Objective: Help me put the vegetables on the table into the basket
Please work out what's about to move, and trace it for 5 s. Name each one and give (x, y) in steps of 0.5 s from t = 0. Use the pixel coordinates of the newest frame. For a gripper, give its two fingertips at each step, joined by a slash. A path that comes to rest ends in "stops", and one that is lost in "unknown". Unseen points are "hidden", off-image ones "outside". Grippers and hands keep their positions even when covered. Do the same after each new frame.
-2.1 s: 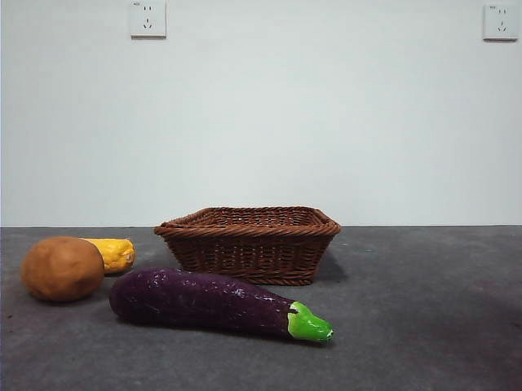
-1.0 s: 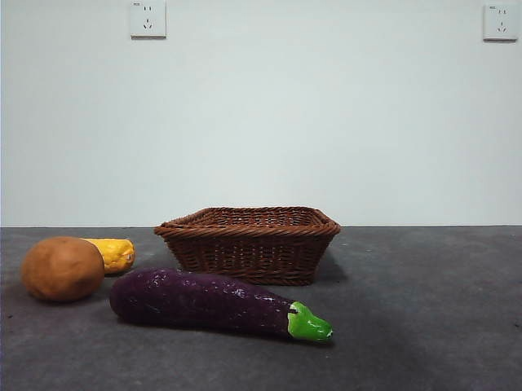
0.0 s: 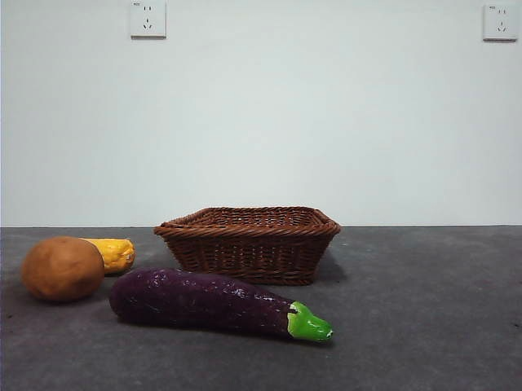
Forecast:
brown wicker basket: (247, 244) (247, 244) (247, 244) (247, 244) (247, 244) (256, 227) (295, 127) (332, 13) (336, 8) (339, 8) (342, 8)
yellow corn cob: (98, 256) (98, 256) (98, 256) (98, 256) (98, 256) (98, 256) (98, 256) (98, 256) (98, 256) (98, 256) (114, 232)
left gripper: outside outside outside outside outside outside (1, 105)/(38, 66) (10, 190)/(86, 153) (29, 242)/(108, 210) (42, 262)/(115, 242) (82, 235)/(116, 219)
right gripper: outside outside (391, 42)/(439, 80) (300, 154)/(357, 181) (296, 223)/(336, 237) (308, 210)/(319, 213) (308, 172)/(320, 174) outside outside outside outside

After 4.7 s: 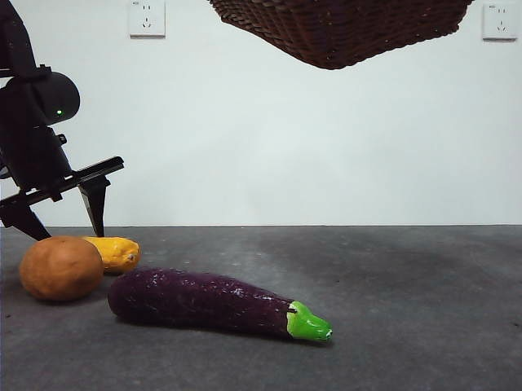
brown wicker basket: (341, 8) (342, 10) (337, 99) (318, 151) (299, 154) (326, 165) (361, 148) (377, 140) (389, 153) (360, 158) (320, 156)
yellow corn cob: (104, 254) (121, 210) (97, 85) (152, 54) (257, 140) (267, 168) (299, 145) (320, 134) (333, 149) (298, 156) (253, 156)
brown potato: (62, 269) (62, 269) (62, 269) (62, 269) (62, 269) (62, 269) (62, 269) (62, 269) (77, 237) (176, 115) (288, 60)
left gripper: (65, 254)/(103, 243) (96, 216)/(126, 197) (70, 84)/(108, 75) (127, 51)/(170, 43) (235, 139)/(289, 106) (181, 106)/(253, 52) (57, 157)/(147, 131) (8, 253)/(110, 238) (42, 250)/(121, 241) (150, 126)/(205, 113) (266, 77)/(317, 53)
right gripper: outside outside outside (345, 114)/(357, 117) (327, 117)/(339, 120) (347, 132)/(359, 134) (378, 119)/(390, 121) (391, 114)/(403, 117) (399, 126)/(411, 128) (376, 126)/(388, 129) (343, 119)/(356, 122)

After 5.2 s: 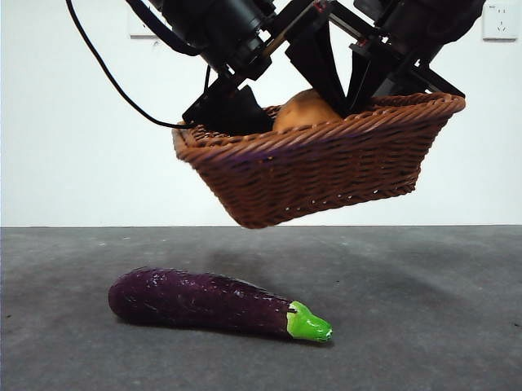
brown wicker basket: (318, 156) (321, 163) (390, 141) (418, 84) (424, 89) (424, 89) (428, 94) (437, 145) (394, 242) (332, 253) (323, 259)
yellow corn cob: (251, 158) (253, 166) (329, 146) (359, 84) (365, 86) (365, 86) (370, 92) (379, 145) (314, 230) (245, 233) (239, 248)
brown potato: (311, 125) (326, 143) (396, 127) (440, 63) (445, 68) (445, 68) (450, 75) (467, 122) (420, 211) (367, 209) (356, 218)
purple eggplant: (217, 305) (217, 305) (217, 305) (217, 305) (217, 305) (215, 305) (202, 270) (189, 124) (228, 68) (253, 148) (250, 208)
left gripper: (292, 143)/(347, 118) (282, 144)/(372, 96) (153, 22)/(234, 6) (164, 176)/(172, 149) (203, 279)/(212, 284) (215, 291)/(226, 297) (194, 275)/(197, 288) (179, 131)/(191, 138) (212, 76)/(220, 82) (229, 140)/(220, 151) (208, 169)/(198, 176)
right gripper: (343, 119)/(355, 121) (343, 123)/(355, 125) (410, 109)/(423, 111) (449, 48)/(462, 51) (451, 50)/(463, 54) (450, 49)/(462, 52) (453, 54)/(466, 57) (457, 98)/(471, 101) (402, 178)/(417, 181) (345, 169)/(360, 173) (335, 171)/(350, 174)

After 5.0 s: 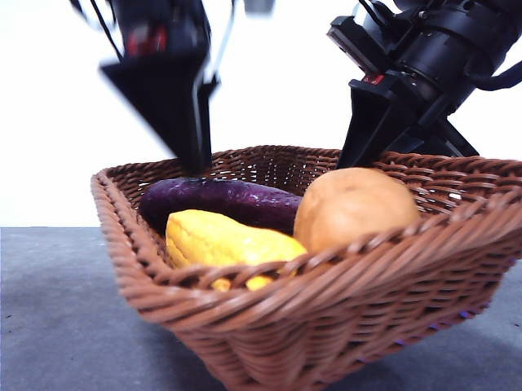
brown wicker basket: (322, 265) (339, 132) (436, 197) (438, 259) stops
yellow corn cob: (238, 254) (262, 122) (380, 194) (389, 251) stops
brown potato: (357, 222) (342, 111) (457, 175) (462, 245) stops
purple eggplant: (249, 212) (284, 114) (396, 188) (404, 244) stops
right gripper: (334, 174)/(349, 178) (362, 88)/(374, 91) (463, 159)/(474, 162) (468, 228)/(483, 232) (471, 193)/(505, 207) (483, 80)/(520, 110) outside outside outside outside outside

